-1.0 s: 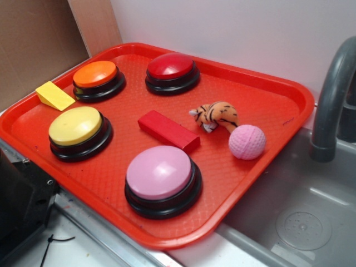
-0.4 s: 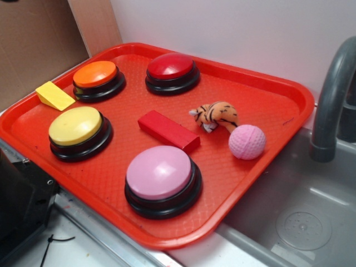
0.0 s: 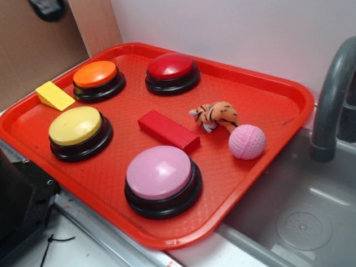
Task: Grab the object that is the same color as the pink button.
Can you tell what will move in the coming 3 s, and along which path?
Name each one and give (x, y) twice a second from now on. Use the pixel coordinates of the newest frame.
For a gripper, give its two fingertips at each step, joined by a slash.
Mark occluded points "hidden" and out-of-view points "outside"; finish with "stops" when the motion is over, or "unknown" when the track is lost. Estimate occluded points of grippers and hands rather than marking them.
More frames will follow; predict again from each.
robot's right gripper: outside/(71, 16) (177, 25)/(157, 62) (234, 76)/(207, 110) (266, 110)/(239, 142) (282, 141)/(251, 171) (277, 149)/(255, 172) (262, 142)/(249, 159)

